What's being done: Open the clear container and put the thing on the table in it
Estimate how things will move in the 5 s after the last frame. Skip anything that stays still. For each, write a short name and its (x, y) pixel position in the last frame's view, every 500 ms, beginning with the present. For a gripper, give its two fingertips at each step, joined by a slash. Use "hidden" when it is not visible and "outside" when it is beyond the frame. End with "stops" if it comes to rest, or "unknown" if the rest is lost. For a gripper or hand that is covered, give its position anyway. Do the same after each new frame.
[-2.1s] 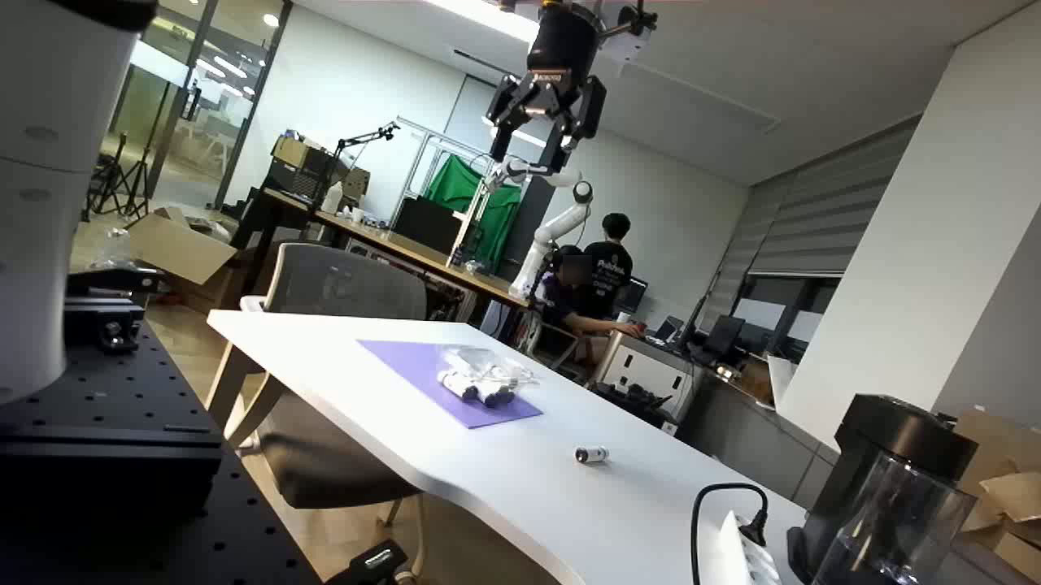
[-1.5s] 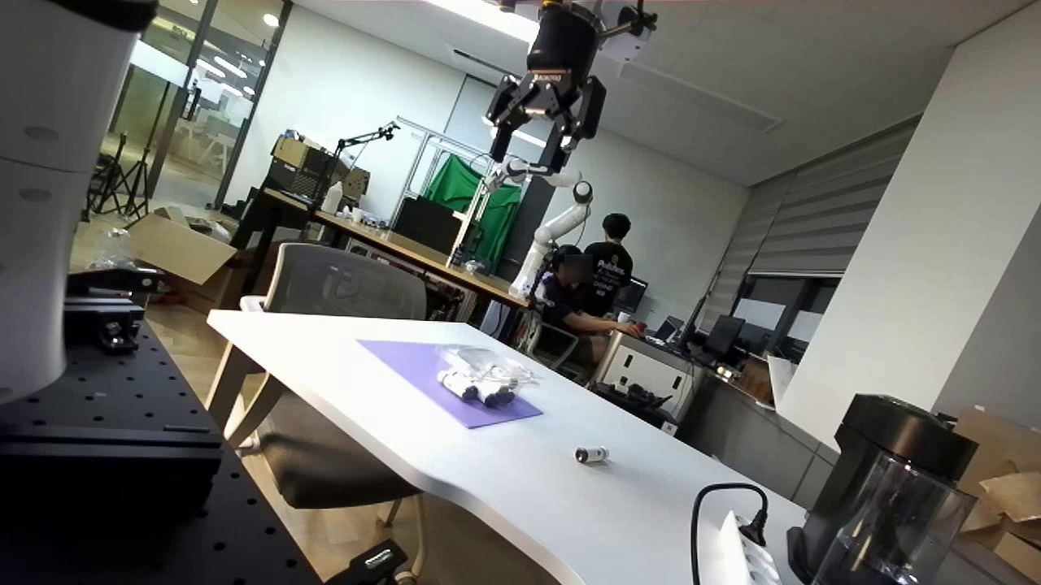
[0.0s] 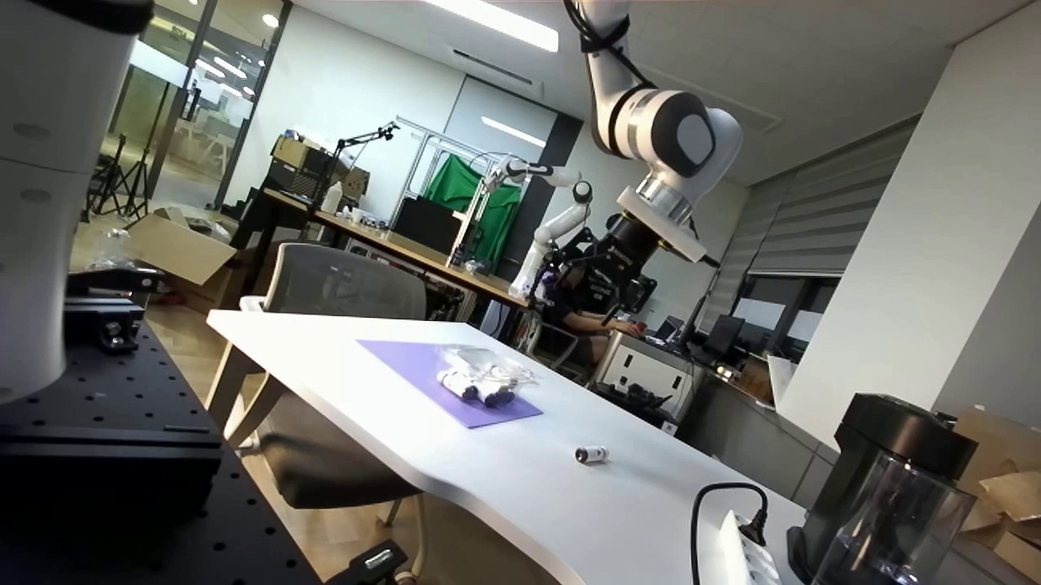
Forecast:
clear plastic container lid: (485, 362) (485, 362) (485, 362) (485, 362) (485, 362) (485, 362) (485, 362) (485, 362) (486, 360) (486, 356) (482, 338)
gripper: (602, 325)/(559, 292) (604, 326)/(562, 292) (614, 333)/(573, 303) (598, 368)/(564, 343) (570, 380)/(540, 357) (558, 379)/(532, 353) (556, 379)/(531, 348) (547, 385)/(524, 352) (541, 380)/(519, 345) (543, 369)/(523, 333) (524, 340)/(515, 298)

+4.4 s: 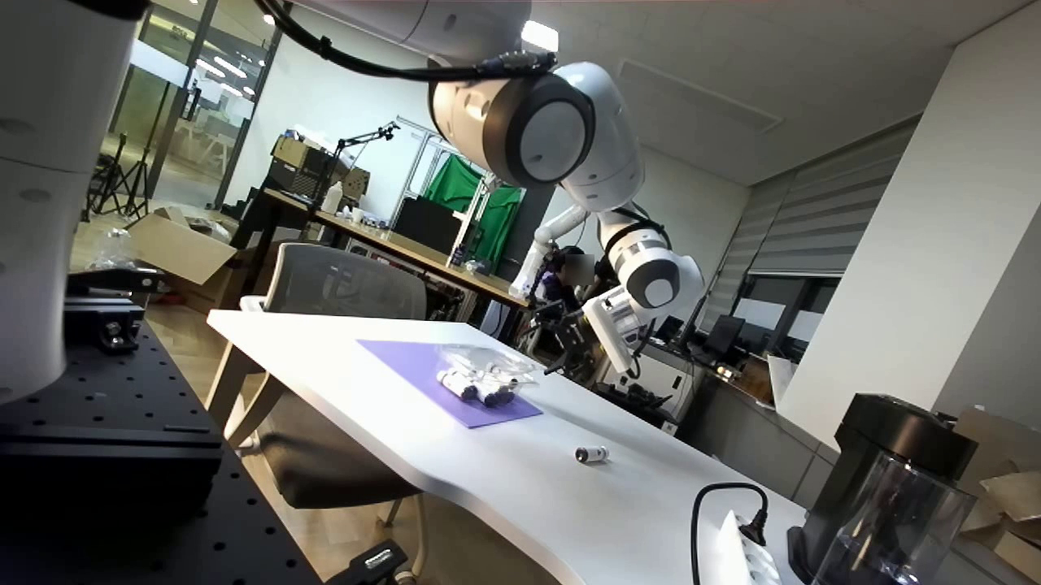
clear plastic container lid: (486, 359) (483, 341) (479, 323) (440, 333) (414, 346) stops
gripper: (545, 372)/(524, 337) (526, 346)/(515, 304) (521, 315)/(514, 276) (473, 296)/(466, 261) (494, 314)/(479, 283) (583, 368)/(558, 336) (611, 416)/(580, 384) (630, 427)/(595, 398) (631, 446)/(594, 417) (605, 447)/(572, 417) (604, 449)/(573, 419)

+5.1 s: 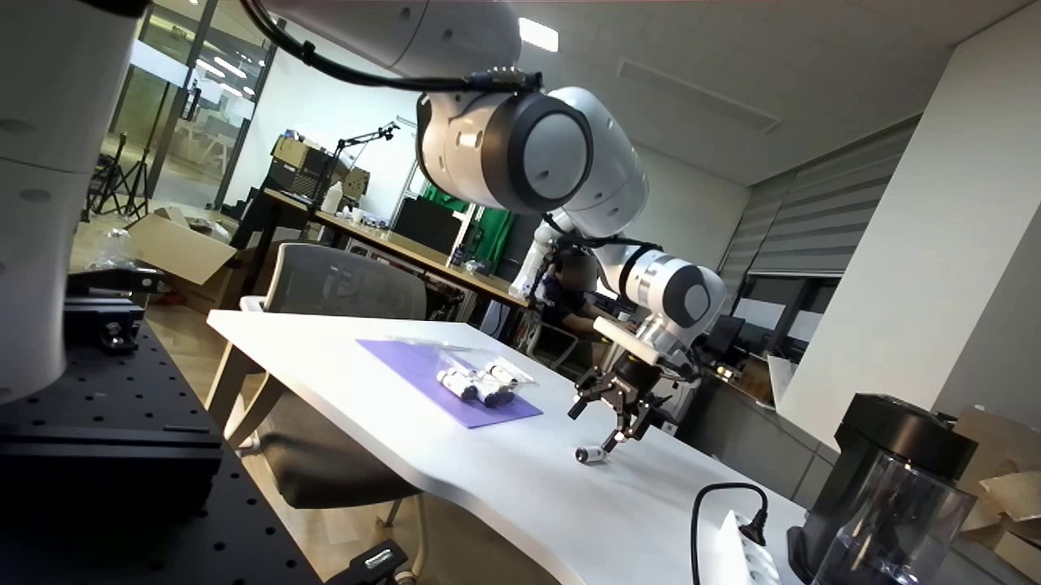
small white bottle with dark cap: (592, 455) (592, 455) (592, 455) (592, 455) (591, 454) (586, 451) (581, 429) (573, 394) (568, 373) (575, 360) (576, 357)
gripper: (605, 449)/(573, 419) (606, 449)/(574, 418) (611, 451)/(579, 420) (612, 457)/(579, 425) (608, 461)/(582, 436) (596, 457)/(587, 448) (591, 438)/(580, 429) (574, 396)/(563, 391) (571, 373)/(560, 370) (572, 358)/(564, 357) (572, 358)/(564, 357)

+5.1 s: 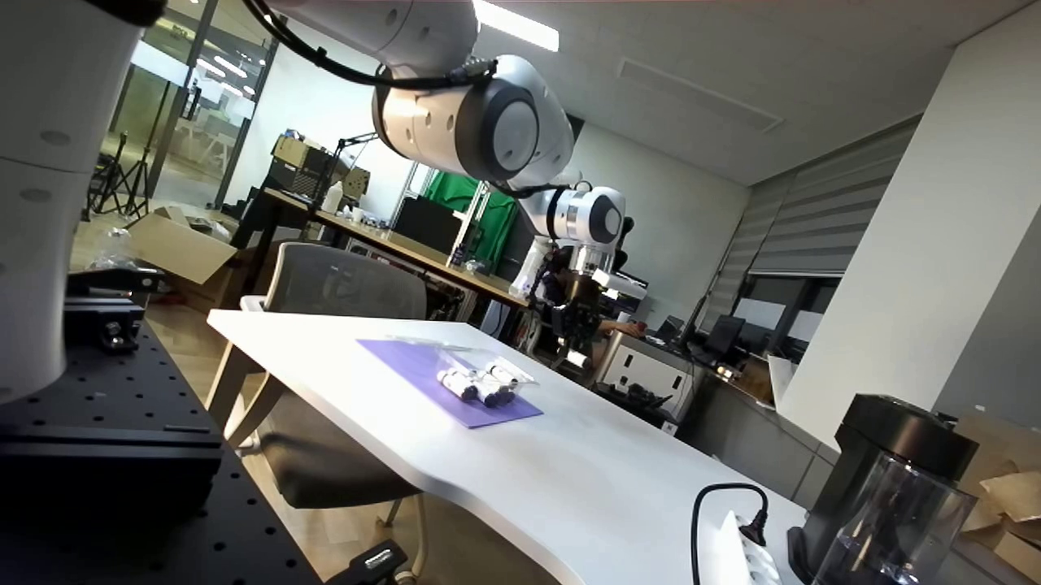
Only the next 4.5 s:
small white bottle with dark cap: (576, 357) (567, 354) (556, 351) (548, 349) (544, 349) (534, 347) (523, 345) (508, 351) (491, 362) (481, 367)
gripper: (572, 358)/(564, 357) (568, 358)/(560, 357) (547, 348)/(540, 348) (539, 346)/(534, 347) (538, 349)/(533, 349) (537, 350)/(531, 350) (521, 340)/(517, 340) (498, 348)/(495, 346) (488, 356)/(484, 352) (516, 342)/(506, 340)

